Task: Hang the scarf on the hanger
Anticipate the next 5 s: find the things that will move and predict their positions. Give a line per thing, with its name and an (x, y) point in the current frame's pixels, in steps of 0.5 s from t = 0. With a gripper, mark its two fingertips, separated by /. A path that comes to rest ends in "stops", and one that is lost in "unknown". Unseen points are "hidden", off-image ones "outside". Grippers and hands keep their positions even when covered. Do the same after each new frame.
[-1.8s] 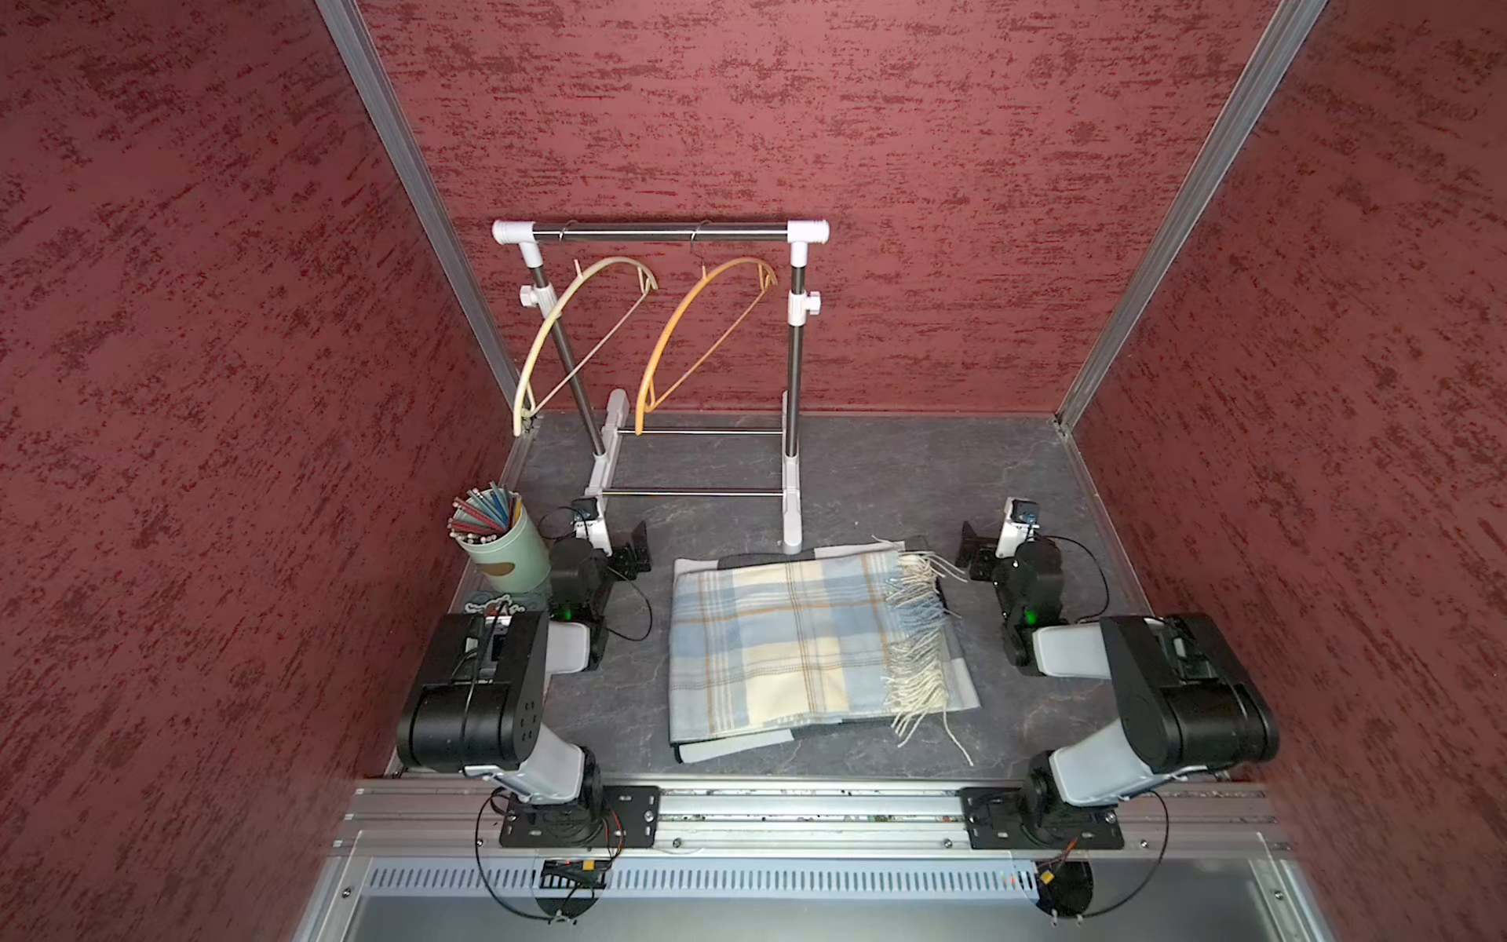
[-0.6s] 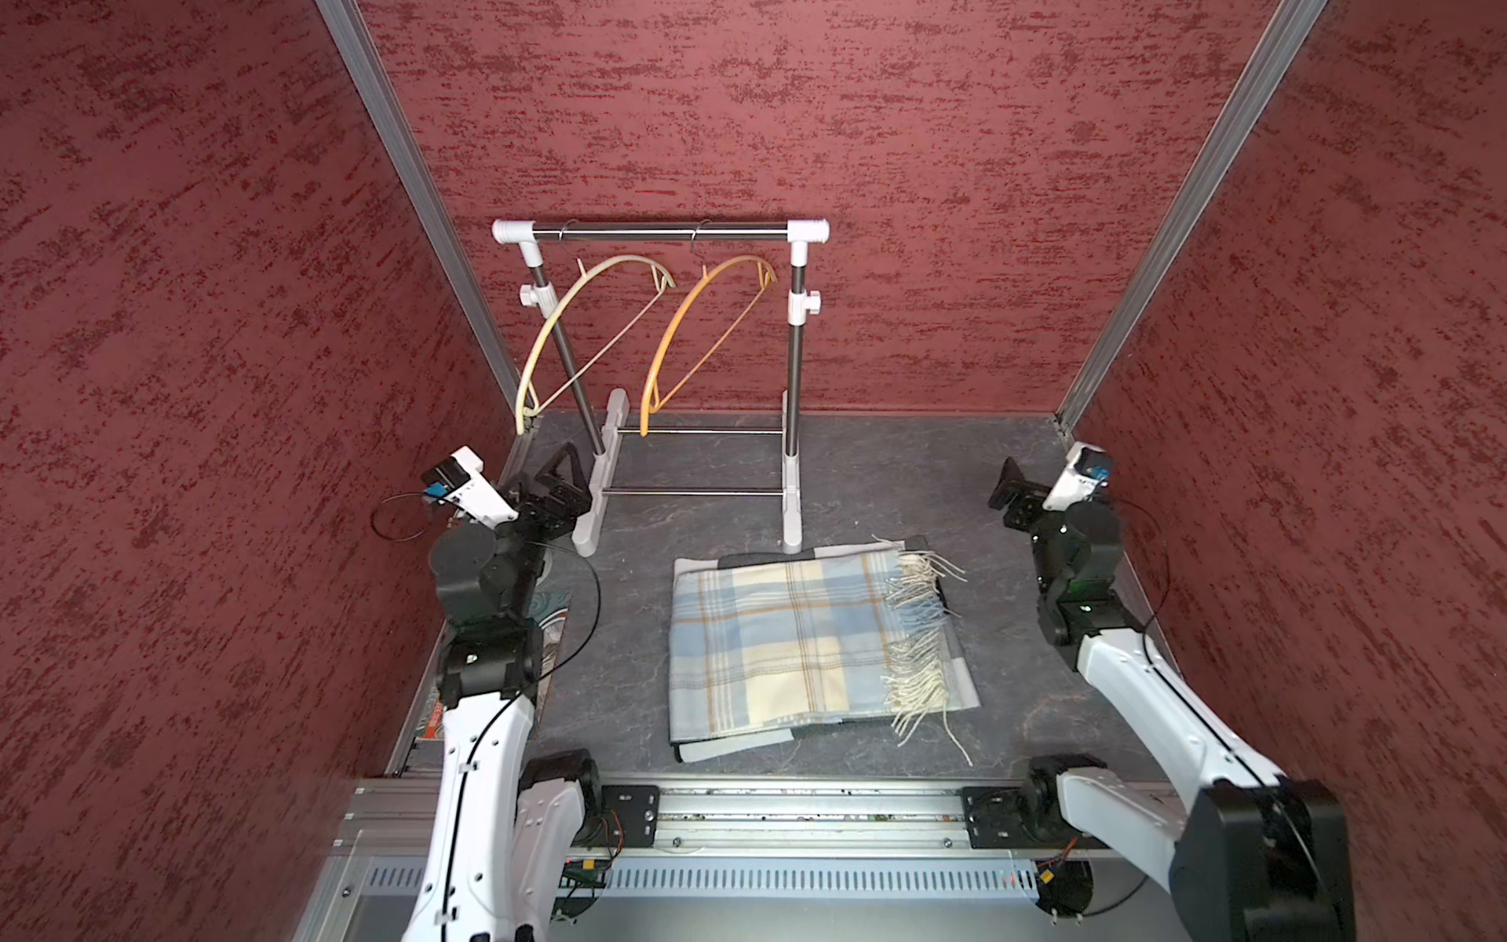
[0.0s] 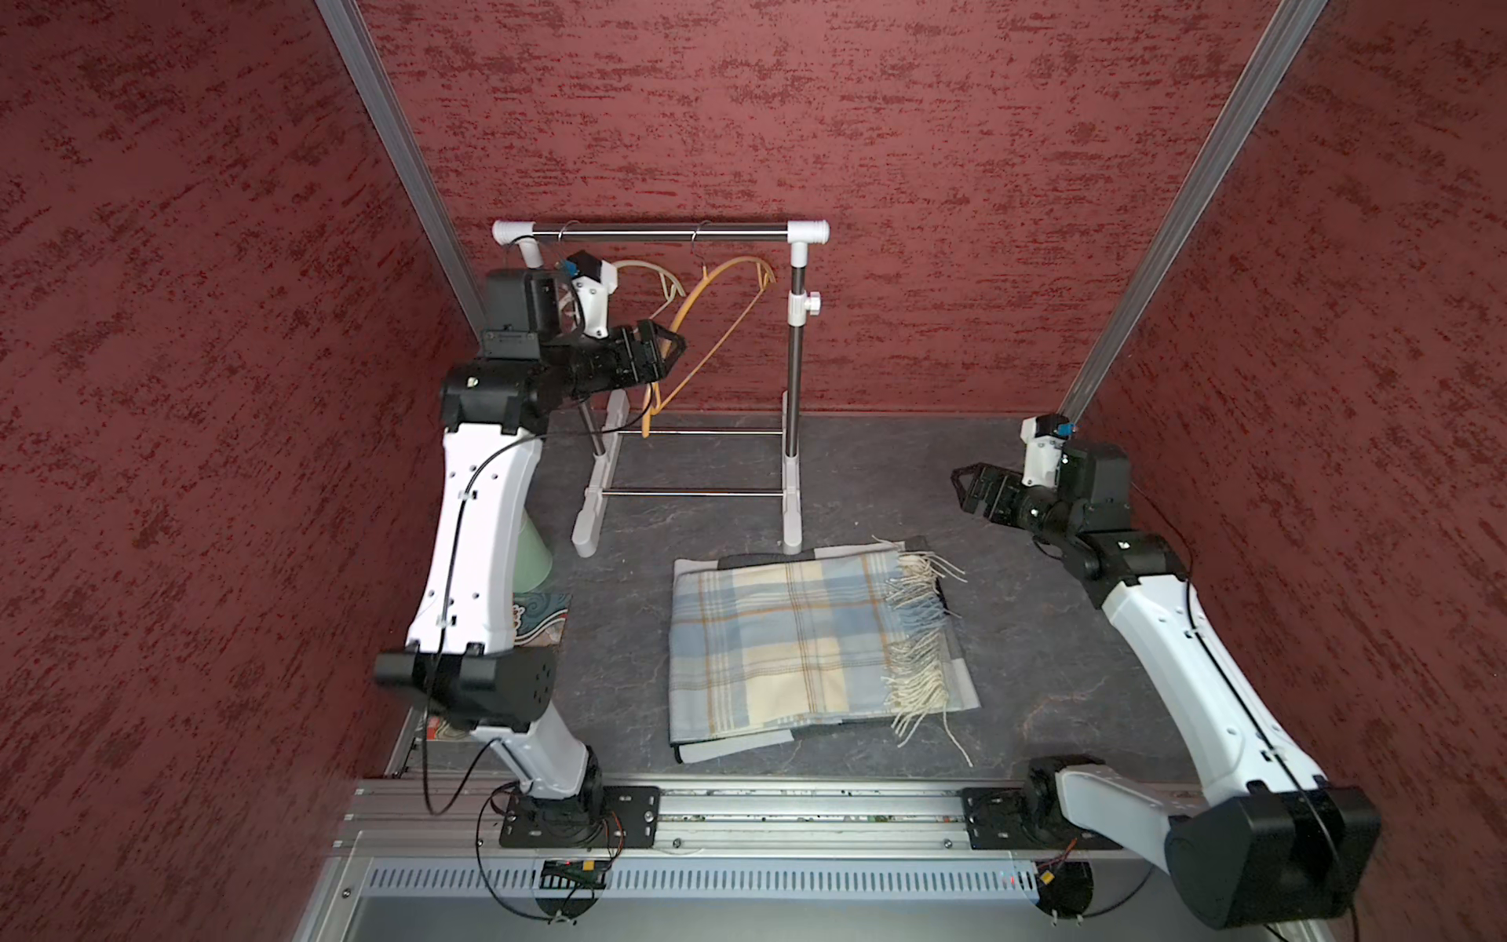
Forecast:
orange hanger: (704, 337) (711, 341) (704, 343) (706, 471) (730, 579) (739, 582) (745, 583) (751, 584) (768, 629) (766, 636) (767, 650)
robot's left gripper: (636, 353)/(681, 343) (679, 359)/(693, 359) (690, 343)/(697, 344) (685, 499)/(692, 500) (710, 608)/(717, 609) (721, 608)/(727, 609) (676, 562)/(725, 557) (689, 550)/(725, 542) (647, 598)/(690, 575) (660, 672)/(691, 649) (679, 658)/(689, 652)
robot's right gripper: (952, 475)/(1003, 487) (940, 493)/(986, 503) (934, 495)/(979, 505) (922, 494)/(959, 502) (736, 565)/(765, 567) (697, 552)/(700, 554) (705, 570)/(708, 570) (715, 590)/(717, 590) (736, 634)/(738, 634) (745, 646)/(746, 646) (740, 650)/(741, 651)

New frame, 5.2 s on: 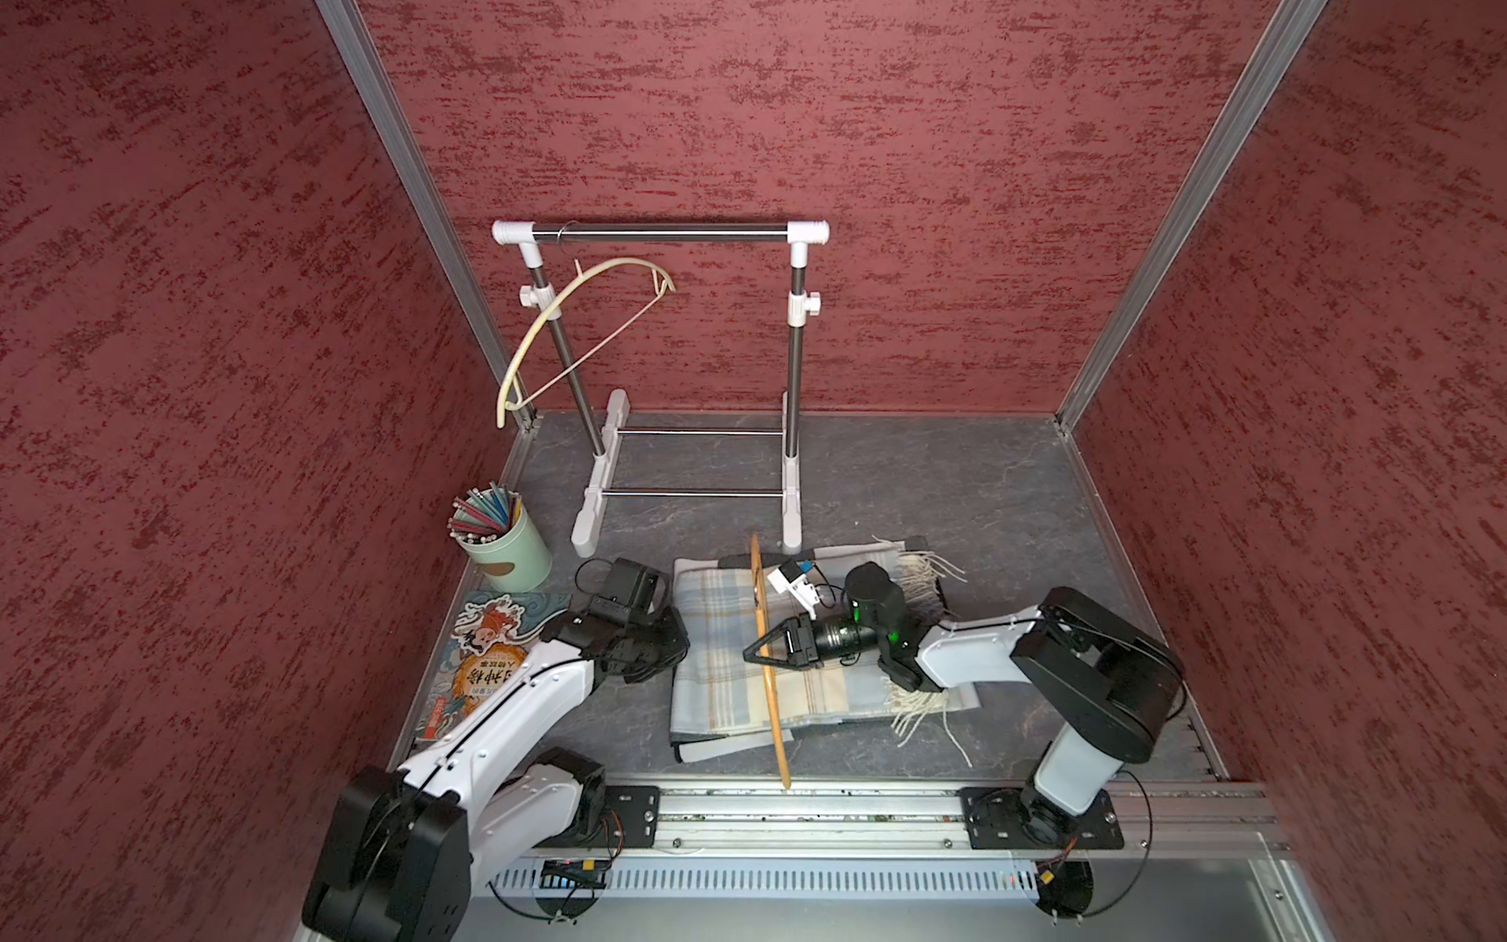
orange hanger: (768, 657) (784, 655) (808, 655) (816, 654) (816, 652) (815, 650) (815, 648) (810, 638) (809, 638) (806, 638) (796, 636)
cream hanger: (579, 334) (586, 337) (594, 339) (596, 343) (585, 340) (582, 341) (598, 344) (603, 353) (605, 358) stops
pastel plaid fringed scarf: (815, 645) (843, 643) (865, 641) (869, 641) (869, 640) (869, 638) (869, 638) (878, 631) stops
robot's left gripper: (685, 648)/(686, 647) (768, 617)/(769, 617) (827, 614)/(828, 614) (824, 622)/(831, 621) (788, 615)/(799, 613) (770, 570)/(811, 561) (810, 586)/(834, 587) (787, 582)/(789, 582) (783, 584)/(785, 584) (778, 587)/(780, 587) (759, 583)/(761, 583)
robot's right gripper: (745, 654)/(746, 654) (769, 644)/(769, 644) (796, 645)/(796, 646) (801, 644)/(801, 644) (807, 637)/(807, 638) (803, 635)/(803, 636) (803, 637)/(802, 637) (802, 631)/(809, 639) (833, 585)/(852, 591) (821, 614)/(832, 616) (834, 593)/(836, 593)

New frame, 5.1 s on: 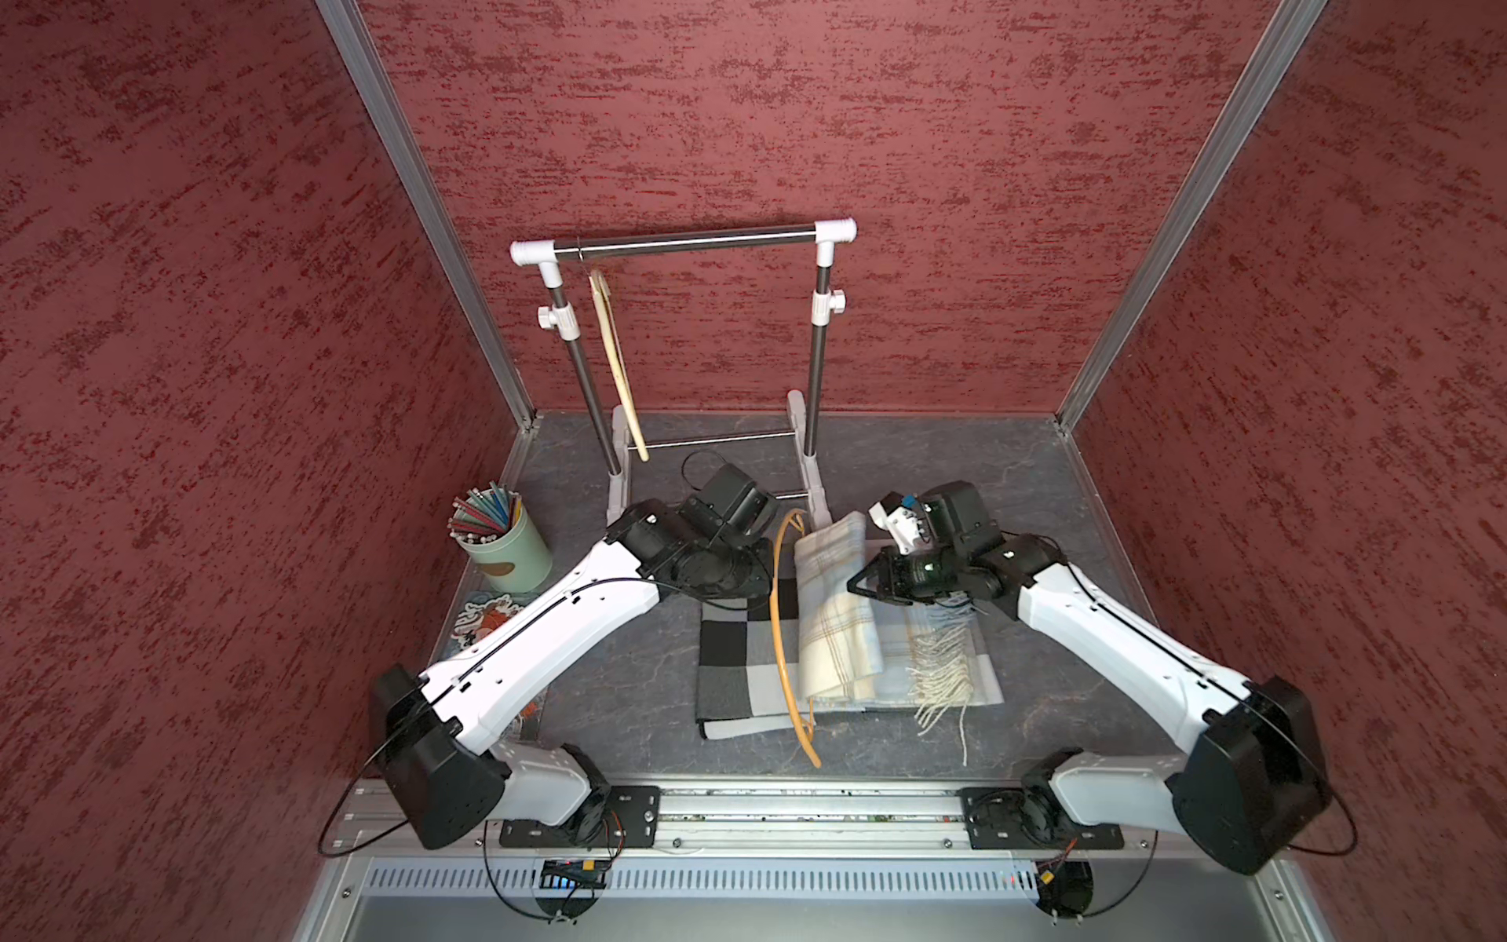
orange hanger: (794, 636) (798, 641) (801, 607) (803, 573) (797, 553) (785, 558) (775, 571) (761, 585) (746, 590) (740, 580) (746, 558)
pastel plaid fringed scarf: (885, 622) (890, 629) (874, 604) (847, 584) (822, 575) (815, 576) (799, 586) (788, 596) (786, 600) (784, 593) (776, 565)
robot's left gripper: (759, 580)/(761, 579) (767, 576)/(770, 576) (771, 523)/(773, 522) (747, 496)/(749, 495) (734, 463)/(737, 462) (721, 462)/(724, 461) (723, 464)/(725, 464) (721, 473)/(723, 473) (710, 476)/(712, 476) (703, 474)/(705, 474) (712, 454)/(714, 454)
robot's right gripper: (849, 588)/(851, 588) (892, 618)/(894, 619) (907, 572)/(908, 573) (892, 566)/(893, 567) (882, 552)/(882, 553) (863, 576)/(864, 577) (840, 595)/(840, 596) (820, 616)/(821, 617) (828, 622)/(829, 623) (833, 626)/(834, 626) (818, 603)/(824, 607)

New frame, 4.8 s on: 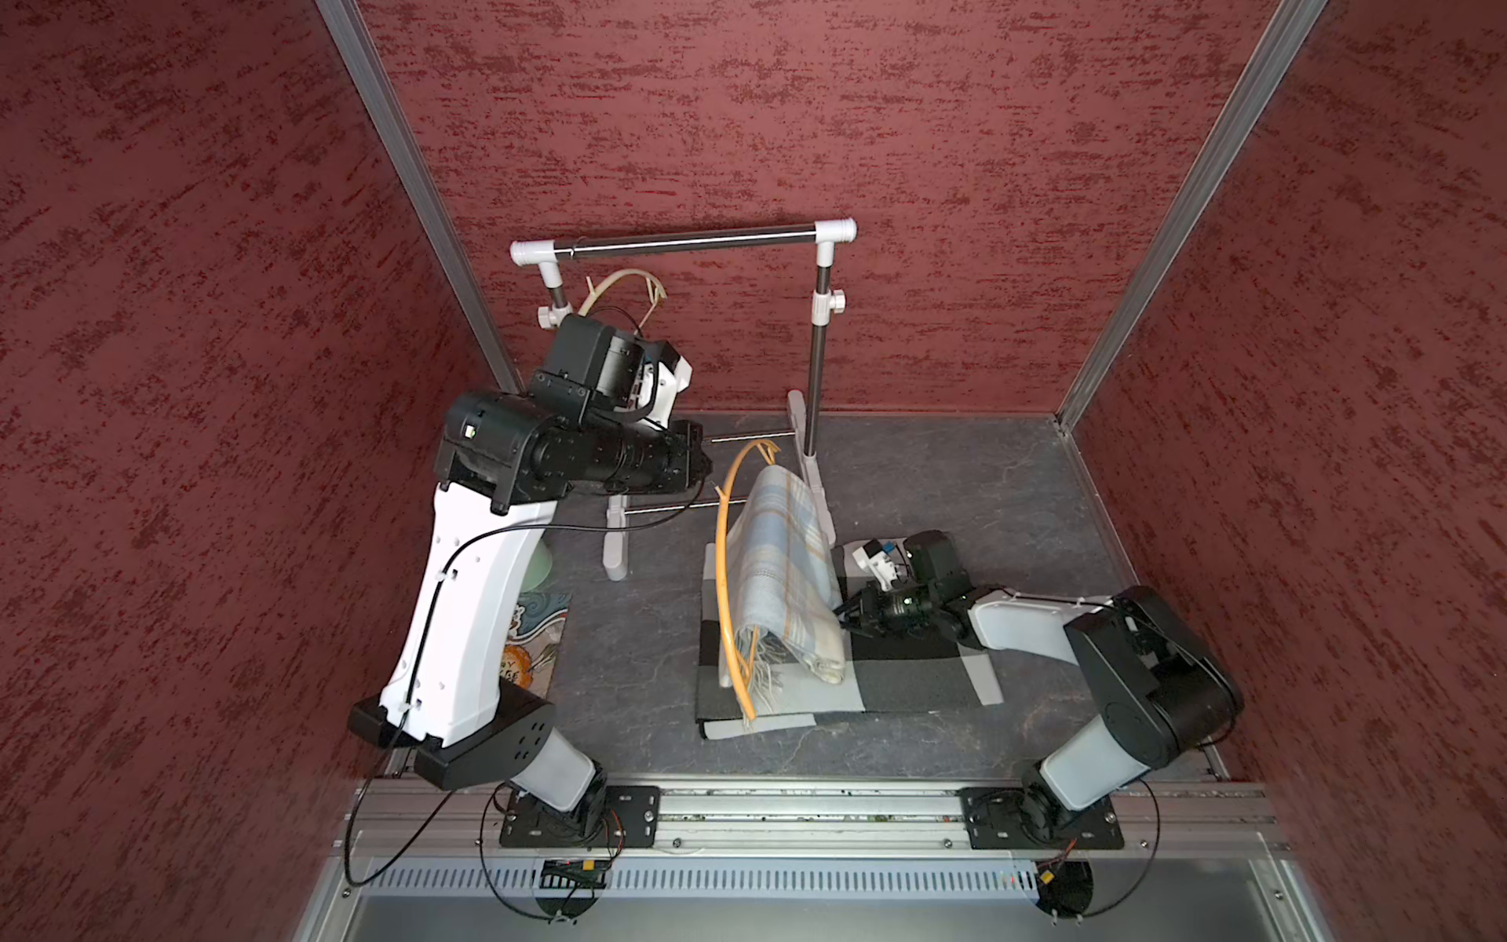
orange hanger: (742, 575) (753, 532) (759, 533) (764, 534) (770, 535) (772, 537) (815, 516) (824, 497) (816, 485) stops
pastel plaid fringed scarf: (784, 584) (763, 537) (766, 539) (769, 542) (772, 544) (775, 546) (787, 528) (808, 511) (794, 503) stops
robot's left gripper: (707, 467)/(709, 466) (716, 437)/(718, 437) (722, 439)/(724, 439) (739, 444)/(741, 444) (741, 443)/(743, 442) (740, 442)/(745, 442) (642, 454)/(697, 429) (713, 559)/(720, 537) (747, 537)/(749, 526) (778, 560)/(781, 545) (779, 556)/(779, 555)
robot's right gripper: (828, 620)/(828, 620) (819, 593)/(844, 600) (819, 551)/(840, 555) (824, 528)/(841, 518) (757, 597)/(774, 588) (744, 587)/(747, 586) (789, 552)/(790, 551) (808, 532)/(808, 532) (811, 517)/(809, 517) (802, 503)/(800, 504) (801, 504)/(800, 505)

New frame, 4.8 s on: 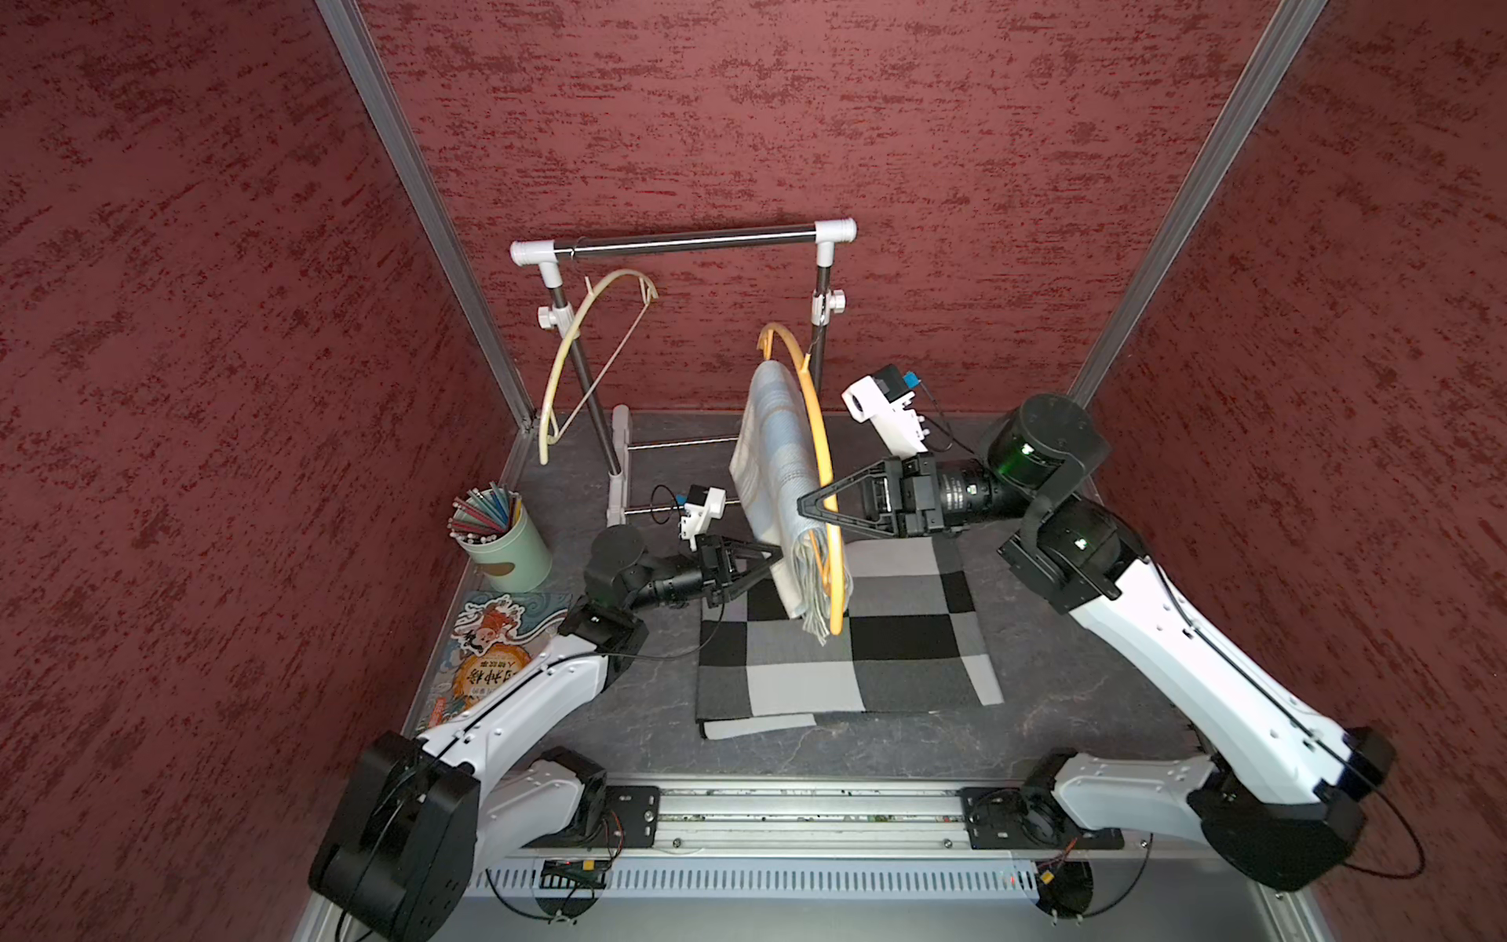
orange hanger: (812, 476) (812, 484) (812, 492) (811, 486) (763, 436) (747, 379) (763, 365) (784, 359) (789, 341) stops
cream hanger: (593, 360) (596, 361) (599, 362) (600, 361) (605, 362) (600, 363) (599, 363) (602, 363) (597, 363) (599, 357) (626, 397)
pastel plaid fringed scarf: (789, 495) (788, 505) (787, 515) (783, 506) (746, 463) (746, 416) (757, 405) stops
robot's left gripper: (781, 559)/(782, 554) (756, 549)/(756, 548) (770, 572)/(770, 572) (760, 585)/(768, 564) (681, 608)/(709, 577) (670, 615)/(703, 585) (656, 584)/(693, 555) (554, 436)/(624, 412) (568, 391)/(596, 381) (578, 367)/(585, 366) (599, 401)/(606, 400)
robot's right gripper: (802, 503)/(800, 504) (801, 506)/(800, 507) (800, 509)/(799, 511) (801, 513)/(800, 514) (741, 445)/(741, 446) (723, 368)/(724, 370) (737, 352)/(738, 355) (798, 389)/(823, 401) (888, 500)/(912, 490) (889, 513)/(913, 505) (889, 513)/(914, 505)

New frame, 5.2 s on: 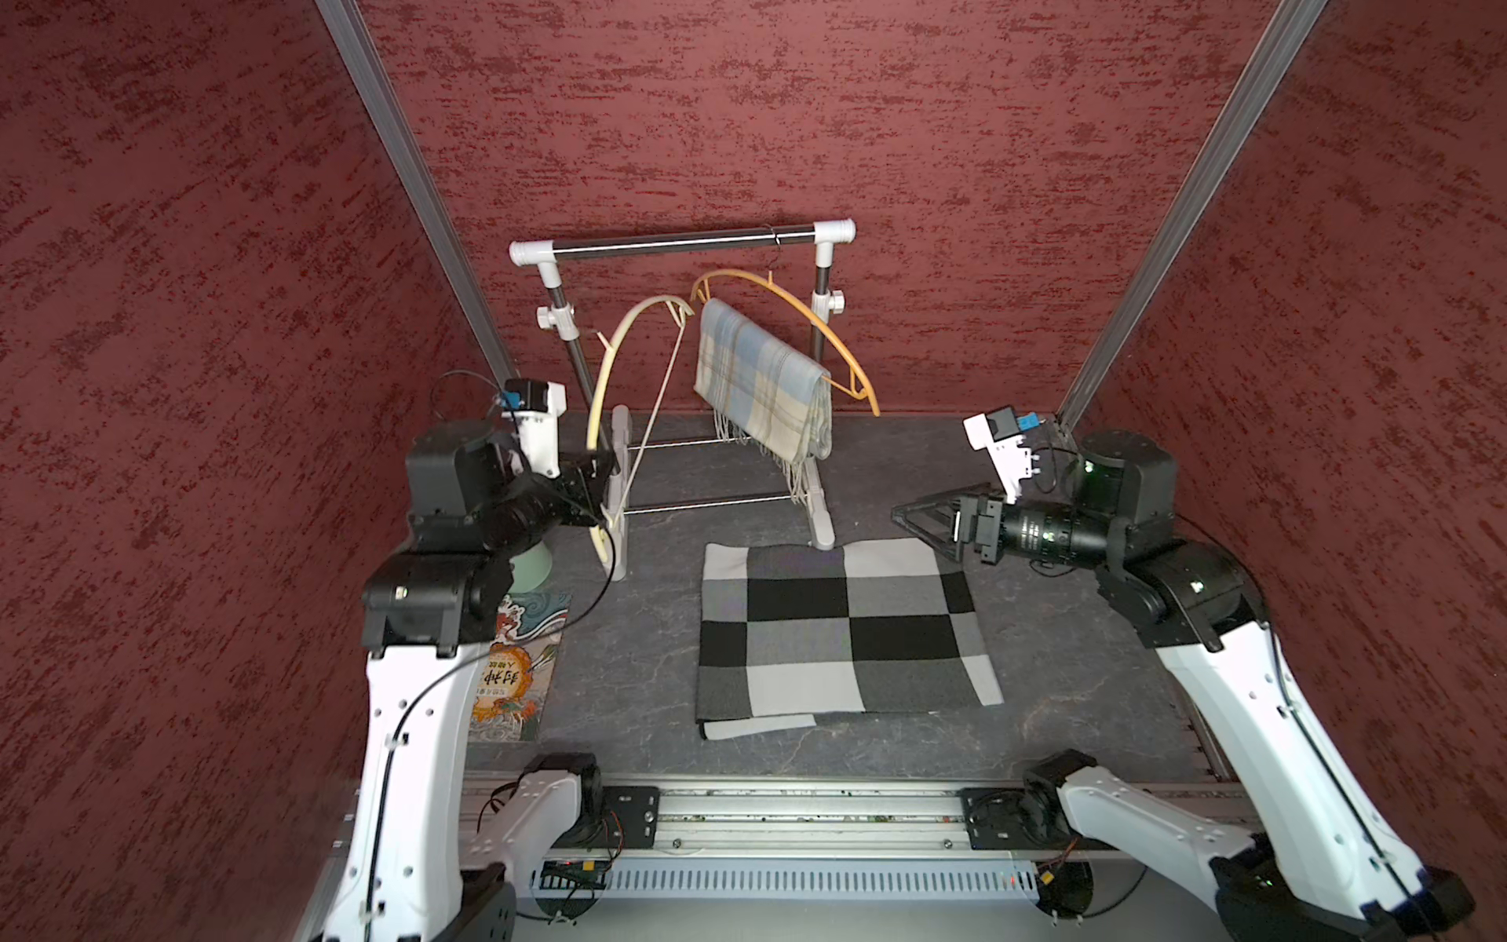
orange hanger: (787, 339) (791, 349) (784, 351) (778, 358) (773, 360) (765, 358) stops
cream hanger: (640, 426) (683, 560) (744, 617) (796, 644) (859, 647) (890, 645) (890, 645) (888, 645) (905, 656) (919, 662) (921, 662)
robot's left gripper: (606, 455)/(613, 455) (654, 589)/(660, 589) (717, 641)/(723, 644) (773, 664)/(779, 667) (848, 669)/(855, 672) (879, 675)/(886, 677) (874, 674)/(881, 676) (871, 670)/(878, 672) (887, 682)/(894, 684) (858, 638)/(907, 645) (875, 600)/(903, 603)
robot's right gripper: (893, 515)/(916, 505) (880, 536)/(898, 528) (875, 557)/(910, 551) (948, 598)/(996, 617) (922, 583)/(954, 600) (900, 573)/(915, 590) (885, 584)/(896, 601) (876, 575)/(884, 593) (877, 565)/(879, 571) (878, 575)/(880, 578) (873, 580)/(874, 582)

